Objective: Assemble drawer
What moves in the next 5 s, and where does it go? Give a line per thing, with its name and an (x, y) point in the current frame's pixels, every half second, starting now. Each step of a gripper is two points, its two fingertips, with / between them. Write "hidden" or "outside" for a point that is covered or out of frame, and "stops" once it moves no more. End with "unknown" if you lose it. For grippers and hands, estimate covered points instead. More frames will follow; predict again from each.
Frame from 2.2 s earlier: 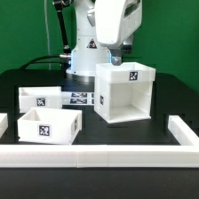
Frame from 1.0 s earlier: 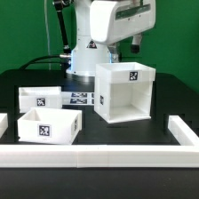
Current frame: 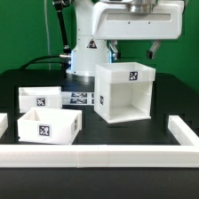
white drawer housing: (124, 92) (124, 92) (124, 92) (124, 92) (124, 92) (123, 94) (118, 101) (123, 112) (123, 111) (123, 109) (129, 106)
gripper: (121, 59)/(148, 58) (131, 64)/(155, 62) (132, 74)/(155, 71) (137, 74)/(149, 73) (143, 73)/(144, 73) (142, 73)/(144, 73) (140, 81)/(142, 80) (148, 90)/(149, 90) (149, 92)/(151, 92) (153, 91)/(155, 91) (149, 91)/(151, 91)

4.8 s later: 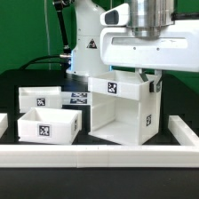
white drawer housing: (125, 107) (135, 106) (145, 108) (154, 111) (161, 114) (162, 115) stops
gripper: (151, 91)/(152, 91) (152, 91)/(153, 92) (157, 92)/(158, 93) (161, 97)/(162, 97) (170, 103)/(171, 104) (171, 104)/(174, 106) (161, 97)/(181, 104) (141, 69)/(171, 70) (135, 70)/(167, 71) (86, 75)/(120, 77) (71, 84)/(105, 84)

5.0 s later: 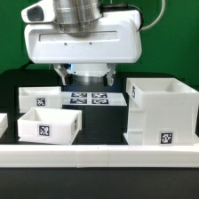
white drawer with knob: (49, 126) (49, 126) (49, 126) (50, 126) (49, 126) (48, 125) (47, 125) (49, 124) (55, 122) (65, 123) (72, 125)
gripper: (71, 84)/(105, 84) (65, 98)/(97, 99) (64, 114)/(95, 116) (60, 120)/(90, 122) (59, 127)/(89, 129) (68, 128)/(81, 129) (74, 128)/(76, 128) (76, 121)/(78, 121) (77, 116)/(79, 116) (77, 118)/(78, 117) (78, 118)/(80, 117)

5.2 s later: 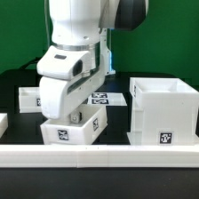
white drawer with knob: (74, 125) (81, 126) (73, 125) (66, 124) (63, 124) (67, 125) (74, 127) (81, 128) (93, 129) (105, 131) (111, 132)
gripper: (77, 120)/(78, 119) (73, 122)/(73, 121) (73, 123)/(73, 122) (56, 122)/(56, 121) (54, 122)/(54, 121) (60, 121)/(60, 121) (68, 122)/(68, 122) (73, 125)/(73, 124) (79, 127)/(79, 126) (88, 131)/(87, 130) (94, 131)/(94, 130)

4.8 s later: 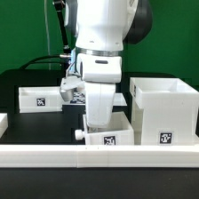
white drawer with knob: (108, 132) (112, 132) (112, 133) (114, 133) (115, 133) (115, 133) (115, 133) (118, 133) (121, 133) stops
gripper: (91, 131)/(91, 130) (97, 131)/(97, 130) (95, 131)/(95, 130) (97, 131)/(97, 130) (99, 131)/(99, 130) (100, 131)/(100, 130) (100, 131)/(100, 130) (100, 131)/(100, 130) (102, 132)/(102, 131) (107, 132)/(106, 132) (104, 135)/(103, 126)

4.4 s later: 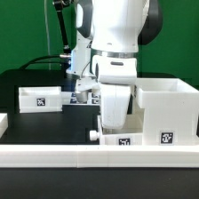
white drawer with knob: (123, 133) (122, 134) (120, 134) (119, 134) (119, 134) (119, 134) (121, 134) (125, 132) (127, 132) (133, 133) (142, 133)
gripper: (107, 132)/(106, 132) (104, 135)/(103, 128) (103, 124)/(101, 112) (83, 107)/(81, 95) (63, 113)/(63, 100) (63, 132)/(62, 117) (82, 140)/(80, 123) (87, 140)/(85, 124) (97, 140)/(93, 124) (101, 140)/(97, 124) (113, 139)/(108, 123)

